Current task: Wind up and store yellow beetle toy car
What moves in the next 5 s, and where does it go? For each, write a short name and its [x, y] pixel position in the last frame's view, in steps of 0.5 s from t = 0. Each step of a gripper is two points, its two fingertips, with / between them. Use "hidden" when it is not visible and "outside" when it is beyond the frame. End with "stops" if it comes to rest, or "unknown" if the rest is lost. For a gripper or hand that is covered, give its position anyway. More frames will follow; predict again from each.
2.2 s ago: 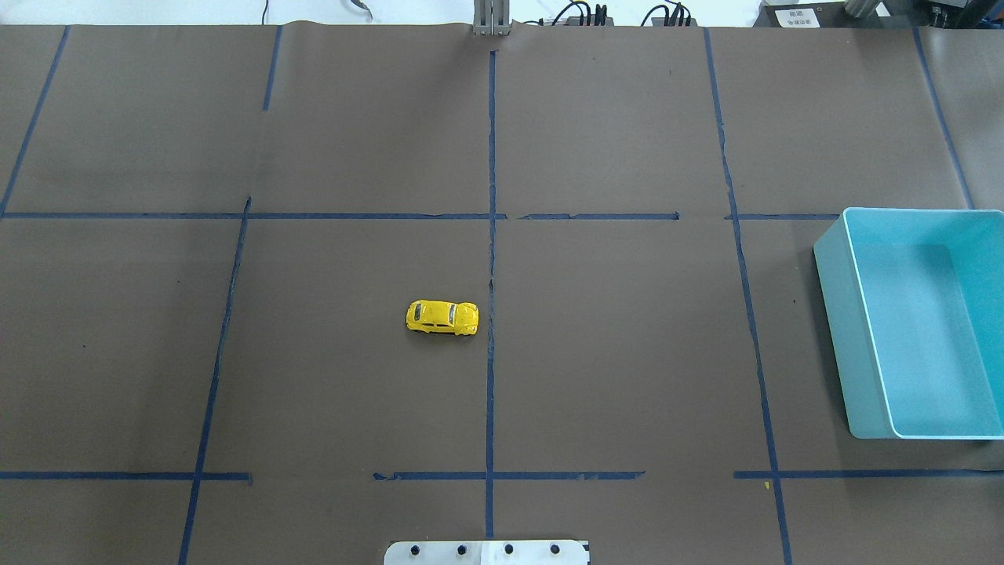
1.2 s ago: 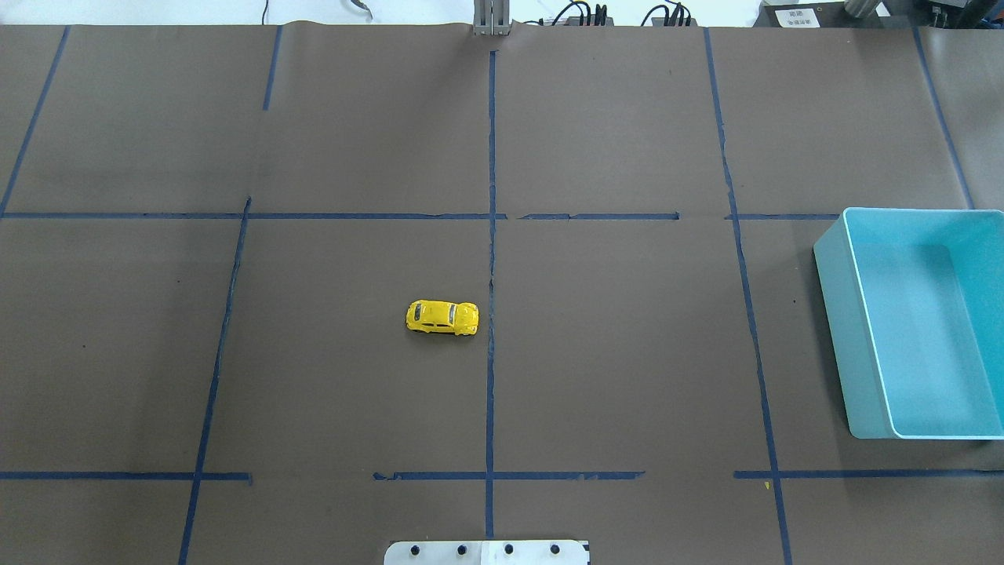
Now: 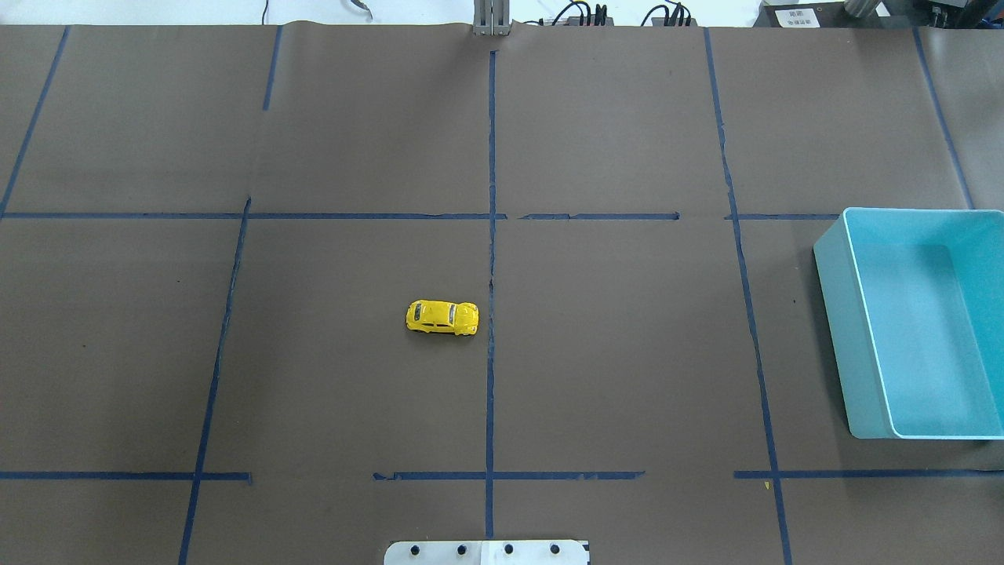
robot's left gripper: outside outside [103, 216]/[146, 260] [229, 225]/[239, 288] [315, 265]/[306, 332] [379, 272]/[369, 334] [424, 277]/[415, 336] [441, 296]/[431, 352] [448, 296]/[438, 351] stops

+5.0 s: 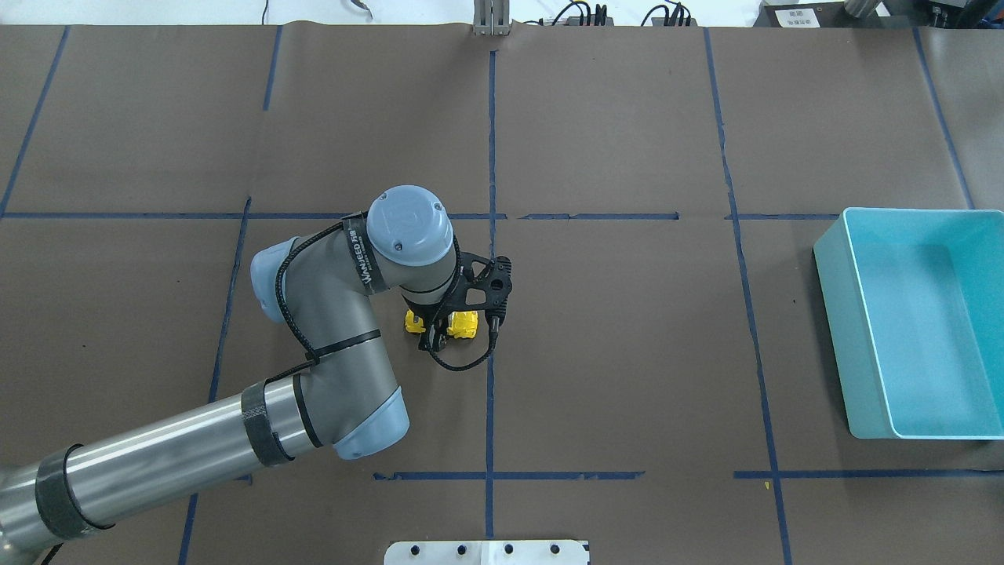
yellow beetle toy car: [441, 322] [440, 315] [440, 308] [440, 302] [444, 299] [437, 305] [430, 312] [420, 315] [409, 314] [392, 303] [359, 306]
robot's left gripper: [447, 304]/[440, 343] [444, 300]/[439, 326] [448, 290]/[443, 317] [452, 289]/[447, 316] [450, 290]/[446, 317] [445, 298]/[440, 325] [437, 305]/[432, 332] [426, 305]/[421, 332] [418, 307]/[413, 333] [399, 296]/[394, 322] [368, 298]/[362, 324]

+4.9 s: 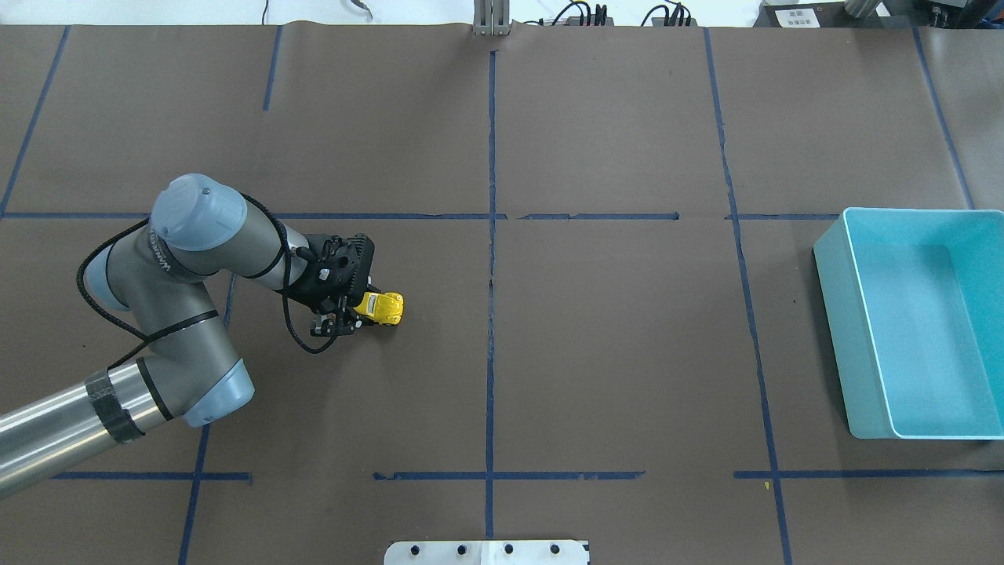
yellow beetle toy car: [367, 306] [325, 305] [291, 310] [371, 319] [541, 337] [701, 354] [784, 362] stops
robot's left gripper: [374, 298]/[368, 324] [335, 297]/[327, 323] [289, 296]/[279, 327] [260, 267]/[243, 321] [240, 240]/[228, 294] [192, 209]/[197, 262] [69, 160]/[99, 210] outside outside outside outside
robot's right gripper: outside outside outside outside outside outside outside outside outside [952, 252]/[983, 219] [867, 316]/[883, 266]

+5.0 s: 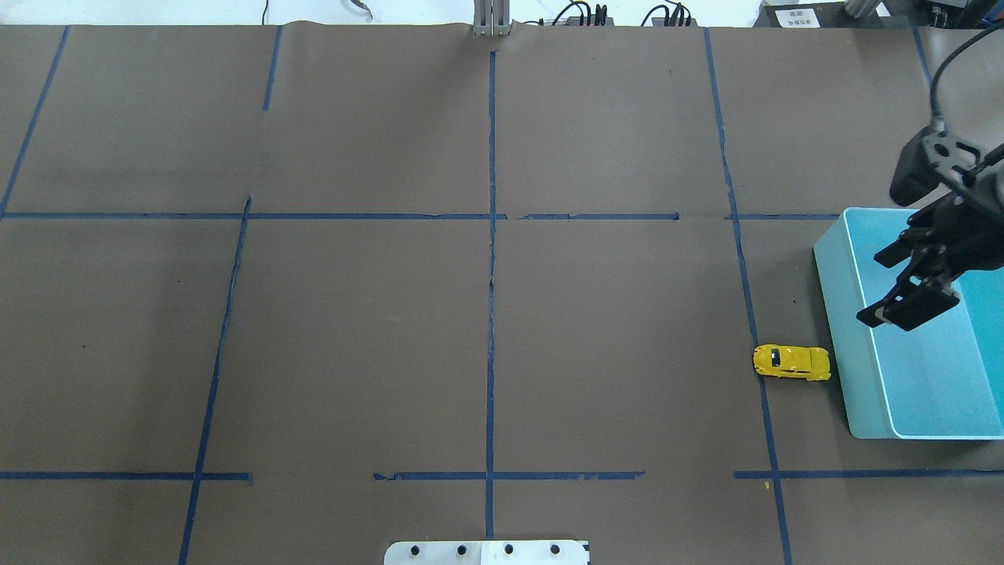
yellow beetle toy car: [791, 363] [791, 363] [791, 363] [791, 363] [792, 363] [796, 359] [809, 346] [851, 318] [936, 302] [936, 310] [928, 319]
robot's right gripper: [860, 322]/[873, 269] [815, 367]/[811, 301] [817, 371]/[810, 309] [796, 386]/[790, 329] [786, 395]/[779, 340] [773, 388]/[769, 357] [789, 368]/[786, 337] [832, 337]/[827, 302] [915, 326]/[904, 292] [917, 334]/[909, 302] [909, 338]/[905, 307]

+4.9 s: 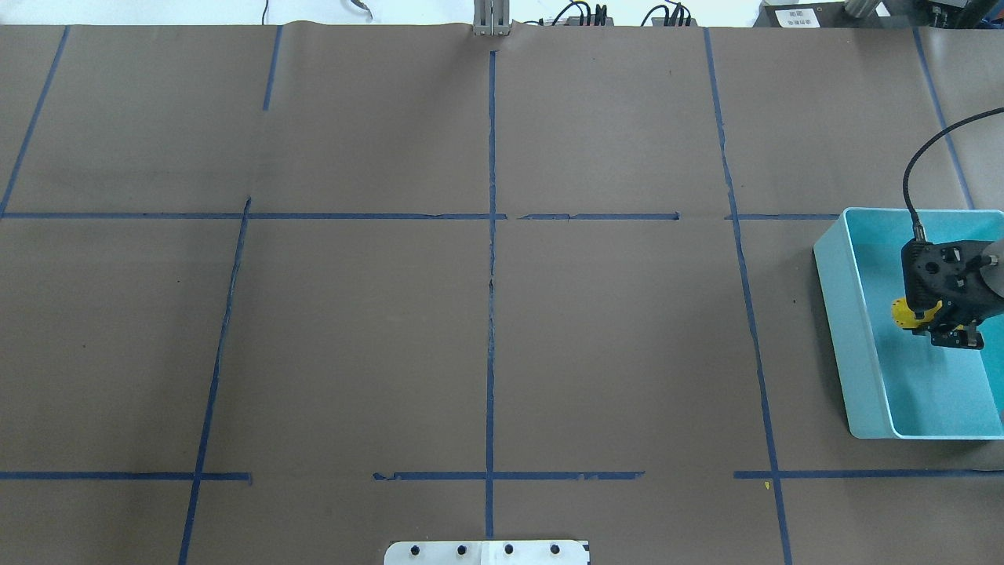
yellow beetle toy car: [930, 315] [919, 331] [907, 341] stops
robot's right gripper: [909, 336]/[905, 305] [899, 351]/[894, 321] [888, 362]/[882, 332] [888, 375]/[877, 320] [902, 362]/[893, 306] [1002, 299]/outside outside outside outside outside outside

